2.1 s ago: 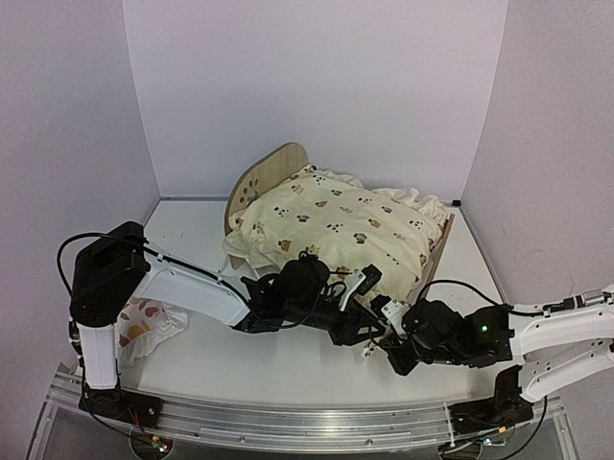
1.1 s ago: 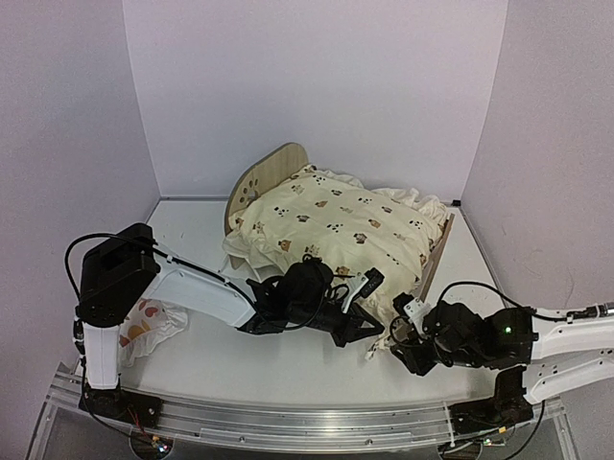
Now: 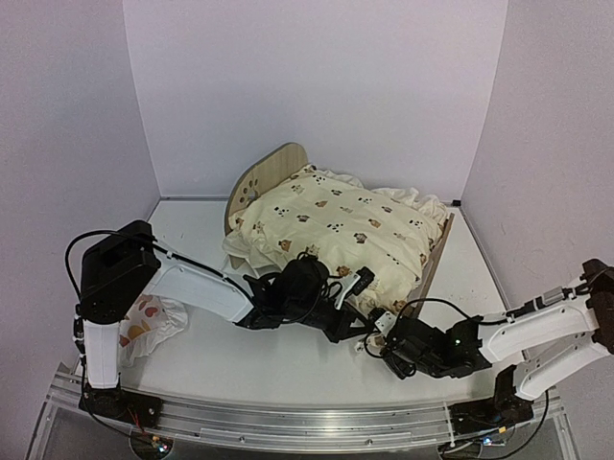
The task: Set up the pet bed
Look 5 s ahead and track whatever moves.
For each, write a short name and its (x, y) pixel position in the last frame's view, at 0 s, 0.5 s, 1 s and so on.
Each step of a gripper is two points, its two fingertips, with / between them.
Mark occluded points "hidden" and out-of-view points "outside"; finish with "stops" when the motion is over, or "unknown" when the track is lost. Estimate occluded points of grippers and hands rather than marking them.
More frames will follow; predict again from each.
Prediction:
robot's left gripper: (371, 328)/(371, 328) (366, 329)/(366, 329) (368, 324)/(368, 324) (370, 314)/(370, 314) (374, 305)/(374, 305) (372, 318)/(372, 318) (372, 318)/(372, 318) (374, 316)/(374, 316) (376, 313)/(376, 313) (375, 312)/(375, 312) (359, 323)/(359, 323)
robot's right gripper: (383, 351)/(396, 338) (385, 343)/(388, 341) (393, 349)/(393, 349) (408, 346)/(408, 346) (404, 365)/(418, 354) (393, 364)/(408, 353) (401, 356)/(418, 345) (404, 349)/(407, 347) (404, 354)/(404, 354) (433, 337)/(434, 337) (442, 250)/(442, 250)

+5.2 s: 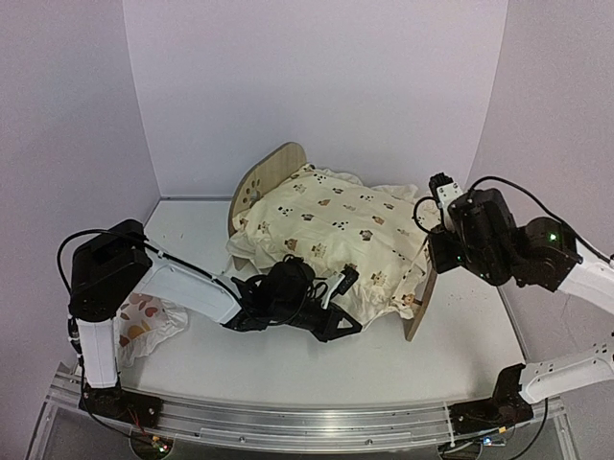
wooden pet bed frame: (340, 238) (340, 238) (340, 238) (340, 238) (340, 238) (340, 238) (340, 238) (326, 244) (307, 251) (295, 255) (299, 258)
cream bear-print cushion with ties: (342, 237) (342, 237) (342, 237) (342, 238) (342, 240) (342, 240) (341, 240) (325, 241) (304, 241) (295, 248) (298, 253)
robot's left gripper: (359, 328)/(359, 328) (370, 341)/(370, 341) (378, 351)/(378, 351) (365, 358)/(367, 360) (320, 310)/(335, 319) (285, 274)/(296, 277) (285, 272)/(293, 274) (267, 264)/(275, 265) (234, 234)/(241, 235) (245, 215)/(251, 216) (271, 202)/(276, 204)
robot's right gripper: (435, 231)/(436, 231) (449, 209)/(449, 209) (449, 212)/(449, 211) (427, 217)/(427, 217) (414, 229)/(440, 233) (433, 189)/(443, 192) (428, 205)/(432, 206) (425, 225)/(427, 226) (390, 290)/(392, 290) (360, 318)/(363, 318) (313, 347)/(315, 345)

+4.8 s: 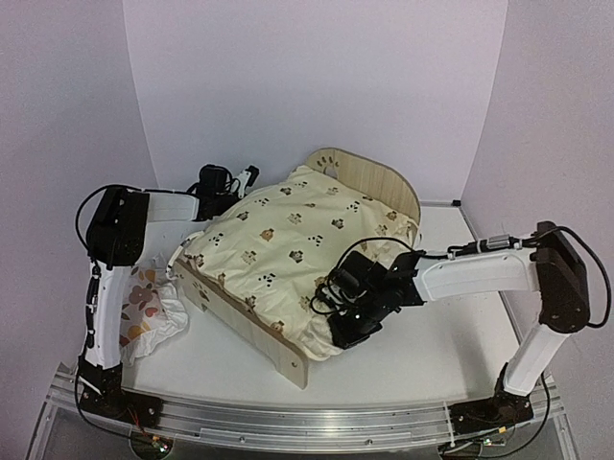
wooden pet bed frame: (296, 259) (302, 258) (305, 260) (305, 261) (305, 260) (308, 256) (317, 251) (335, 247) (349, 244) stops
cream bear-print cushion with ties: (297, 253) (299, 252) (301, 254) (301, 255) (301, 255) (303, 249) (311, 244) (330, 240) (345, 236) stops
robot's left gripper: (262, 208)/(267, 210) (270, 196)/(278, 199) (246, 178)/(271, 185) (204, 168)/(233, 171) (195, 240)/(216, 240) (205, 280)/(222, 278) (211, 253)/(225, 251) (244, 225)/(258, 225) (206, 208)/(239, 207) (187, 223)/(218, 218) (181, 240)/(209, 236)
robot's right gripper: (332, 344)/(334, 343) (309, 343)/(312, 341) (331, 294)/(360, 275) (385, 211)/(423, 198) (397, 202)/(432, 191) (411, 211)/(424, 208) (424, 226)/(429, 225) (440, 254)/(465, 252) (419, 197)/(455, 198) (277, 249)/(309, 234) (253, 266)/(277, 248)

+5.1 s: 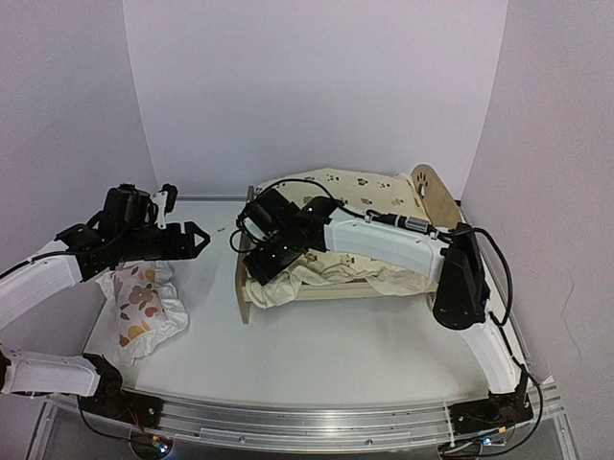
wooden pet bed frame: (349, 244) (349, 244) (349, 244) (349, 244) (349, 244) (349, 244) (349, 244) (349, 244) (349, 244) (353, 251) (356, 257)
cream bear-print cushion with ties: (345, 236) (352, 234) (366, 230) (366, 230) (366, 230) (366, 230) (368, 230) (369, 230) (370, 230) (373, 237) (375, 244)
robot's left gripper: (180, 242)/(208, 239) (187, 247)/(210, 245) (238, 245)/(258, 249) (280, 258)/(293, 267) (283, 254)/(295, 264) (293, 252)/(295, 254) (282, 233)/(282, 233) (265, 218)/(268, 220) (261, 248)/(261, 248) (262, 222)/(263, 222) (263, 199)/(263, 199)
robot's right gripper: (254, 273)/(277, 255) (268, 254)/(269, 254) (322, 197)/(323, 197) (321, 197)/(322, 197) (324, 198)/(325, 198) (327, 201)/(327, 200) (324, 195)/(324, 195) (322, 193)/(323, 193) (321, 208)/(322, 208) (314, 207)/(314, 207) (311, 197)/(312, 197)

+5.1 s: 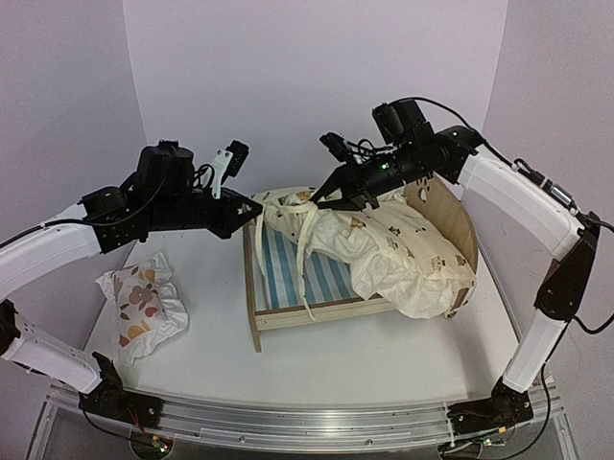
wooden pet bed frame: (357, 259) (357, 259) (357, 259) (357, 259) (359, 256) (360, 248) (358, 243) stops
cream bear-print cushion with ties: (376, 245) (371, 255) (364, 260) (361, 262) (360, 261) (356, 254) (350, 246) stops
robot's left gripper: (261, 210)/(261, 210) (255, 263)/(255, 263) (257, 278)/(262, 279) (245, 280)/(265, 284) (248, 283)/(253, 283) (252, 260)/(254, 261) (241, 237)/(259, 241) (222, 263)/(245, 269) (214, 297)/(235, 303) (215, 299)/(234, 304) (218, 307)/(236, 312)
robot's right gripper: (311, 205)/(312, 205) (313, 236)/(313, 237) (309, 253)/(309, 253) (299, 263)/(299, 263) (281, 279)/(290, 275) (285, 281)/(307, 270) (307, 301)/(328, 287) (281, 345)/(298, 330) (282, 350)/(297, 335) (283, 342)/(297, 327) (280, 341)/(286, 334)

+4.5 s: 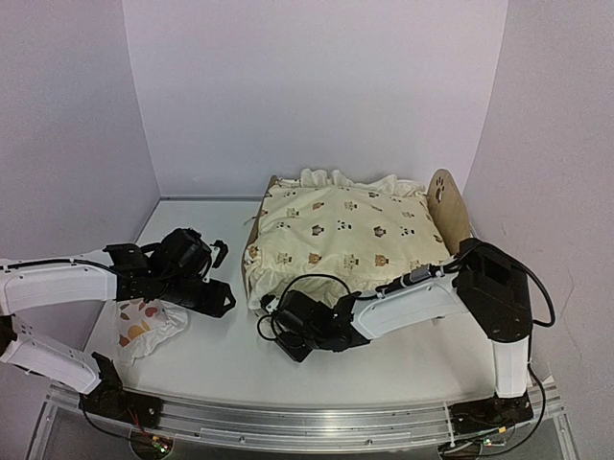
robot's left gripper: (215, 299)/(234, 304) (218, 307)/(236, 311) (216, 309)/(233, 313) (212, 308)/(228, 312) (215, 309)/(230, 313) (218, 311)/(232, 315) (218, 312)/(233, 316) (236, 304)/(250, 307) (246, 309)/(260, 311) (236, 302)/(257, 302) (202, 285)/(225, 289)
robot's right gripper: (283, 342)/(297, 327) (281, 340)/(286, 334) (275, 327)/(287, 319) (266, 307)/(278, 304) (263, 309)/(274, 307) (261, 316)/(267, 315) (239, 334)/(248, 331) (271, 331)/(286, 324) (275, 336)/(288, 330) (274, 332)/(286, 326) (291, 310)/(307, 303)

